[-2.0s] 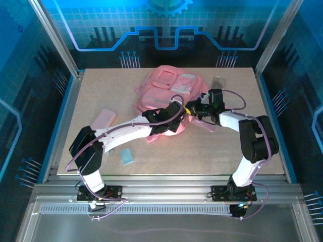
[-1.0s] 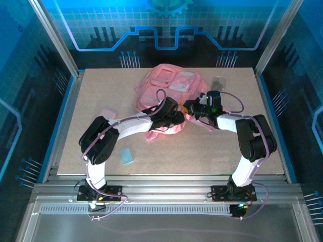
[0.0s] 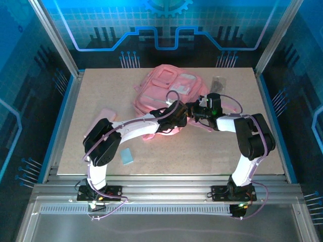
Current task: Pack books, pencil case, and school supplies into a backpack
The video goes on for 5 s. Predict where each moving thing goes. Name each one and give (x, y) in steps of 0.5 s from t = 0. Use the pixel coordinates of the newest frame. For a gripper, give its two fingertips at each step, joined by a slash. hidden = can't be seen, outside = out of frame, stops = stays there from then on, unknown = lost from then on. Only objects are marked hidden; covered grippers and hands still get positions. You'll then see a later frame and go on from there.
robot's left gripper: (174, 116)/(183, 116) (176, 114)/(176, 114) (175, 116)/(175, 116) (158, 119)/(159, 119) (153, 113)/(153, 113) (163, 114)/(163, 114) (152, 107)/(161, 109) (155, 111)/(161, 113) (155, 117)/(155, 117) (165, 108)/(165, 108) (176, 112)/(176, 112)
robot's right gripper: (182, 105)/(182, 106) (182, 104)/(182, 104) (182, 105)/(182, 106) (185, 105)/(185, 105) (186, 95)/(187, 96) (194, 87)/(199, 95) (184, 103)/(189, 109) (184, 104)/(189, 110) (185, 104)/(190, 109) (189, 98)/(195, 106) (188, 105)/(192, 115)

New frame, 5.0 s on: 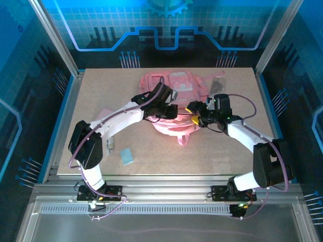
pink pencil case: (100, 126) (100, 126) (100, 126) (100, 126) (100, 126) (102, 125) (109, 125) (113, 125) (116, 123) (119, 121) (121, 121)
small white tube in clear wrapper: (110, 145) (110, 145) (110, 145) (110, 145) (110, 145) (110, 145) (113, 146) (115, 146) stops
robot's left gripper: (175, 112)/(176, 112) (177, 119)/(177, 120) (154, 121)/(154, 121) (140, 102)/(140, 102) (110, 103)/(127, 104) (85, 122)/(102, 117) (84, 129)/(99, 120) (102, 127)/(118, 119) (103, 120)/(120, 117) (108, 119)/(124, 116) (114, 117)/(131, 118)
robot's right gripper: (188, 105)/(192, 115) (185, 109)/(186, 110) (189, 108)/(189, 109) (187, 105)/(188, 105) (179, 103)/(183, 109) (182, 105)/(194, 111) (186, 109)/(199, 115) (186, 108)/(199, 115) (187, 107)/(200, 114) (187, 107)/(200, 114) (185, 109)/(199, 115)

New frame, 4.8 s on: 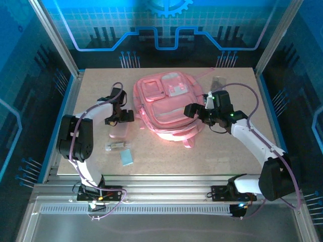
pink pencil case: (120, 121) (123, 121) (127, 119) (137, 113) (147, 107) (157, 105) (169, 107) (185, 109) (202, 109) (220, 109) (219, 108)
robot's left gripper: (111, 118)/(128, 118) (115, 118)/(131, 119) (116, 119)/(132, 120) (114, 115)/(129, 115) (133, 107)/(145, 99) (153, 109)/(163, 99) (153, 112)/(166, 102) (155, 98)/(173, 101) (169, 108)/(180, 119) (174, 114)/(176, 117) (173, 98)/(174, 98)
robot's right gripper: (186, 108)/(200, 115) (185, 109)/(198, 116) (185, 109)/(199, 116) (184, 109)/(197, 116) (164, 112)/(176, 112) (158, 114)/(168, 112) (165, 114)/(169, 114) (202, 108)/(206, 109) (224, 111)/(228, 113) (224, 111)/(228, 114) (223, 112)/(226, 115)

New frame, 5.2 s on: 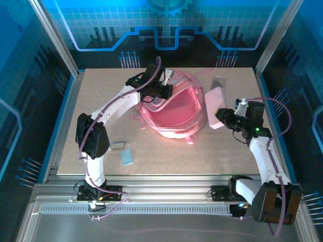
pink pencil case: (217, 107) (180, 103) hidden (164, 102) (164, 102) (163, 103) stops
clear packet of dark clips: (218, 87) (218, 87) (218, 87) (218, 87) (218, 87) (218, 87) (218, 88) (222, 90) (225, 87) (214, 95) (193, 108)
robot's right gripper: (218, 110)/(221, 113) (180, 105)/(183, 108) (163, 96)/(167, 102) (192, 88)/(202, 95) (213, 90)/(228, 97) (210, 87)/(225, 92) (212, 92)/(220, 94) (219, 92)/(220, 93) (223, 96)/(223, 96) (219, 95)/(219, 95) (189, 108)/(189, 108)

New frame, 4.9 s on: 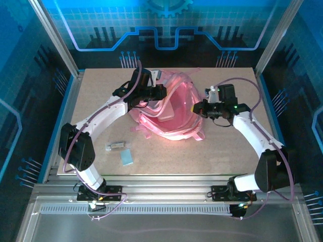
pink backpack: (168, 104) (168, 104) (167, 104) (167, 104) (169, 105) (170, 106) (171, 105) (172, 103) (176, 103) (182, 105) (181, 105)
pink pencil case: (163, 105) (159, 105) (154, 103) (154, 103) hidden hidden hidden hidden hidden hidden hidden
clear packet of dark clips: (196, 107) (178, 112) hidden hidden hidden hidden hidden hidden hidden hidden hidden
robot's left gripper: (165, 89)/(165, 89) (167, 88)/(167, 88) (167, 88)/(167, 88) (168, 89)/(168, 89) (169, 90)/(176, 89) (140, 110)/(151, 106) (140, 109)/(143, 107) (147, 108)/(147, 108) (161, 112)/(161, 112) stops
robot's right gripper: (193, 107)/(193, 107) (175, 108)/(175, 108) (162, 96)/(169, 101) (179, 102)/(180, 103) (180, 102)/(183, 104) (196, 116)/(205, 120) (191, 131)/(200, 137) (197, 112)/(206, 118) (201, 104)/(209, 107) (171, 122)/(175, 124) (167, 122)/(174, 125)

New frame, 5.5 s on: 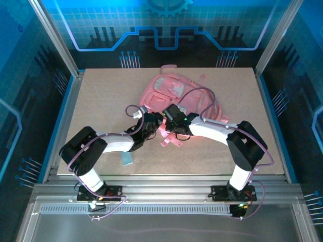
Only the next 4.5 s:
pink backpack: (180, 104) (179, 104) (179, 104) (178, 104) (178, 104) (178, 104) (176, 104) (173, 103) stops
robot's left gripper: (160, 113)/(160, 113) (159, 112)/(159, 112) (157, 110)/(158, 110) (157, 110)/(158, 110) (157, 110)/(157, 110) (157, 111)/(157, 111) (154, 109)/(154, 109) (148, 106)/(148, 106) stops
robot's right gripper: (171, 122)/(174, 123) (174, 122)/(175, 122) (181, 122)/(184, 123) (177, 123)/(183, 124) (175, 121)/(183, 123) (175, 124)/(180, 124) (175, 125)/(176, 125) (186, 126)/(186, 126) (176, 127)/(183, 127) (170, 131)/(178, 133)

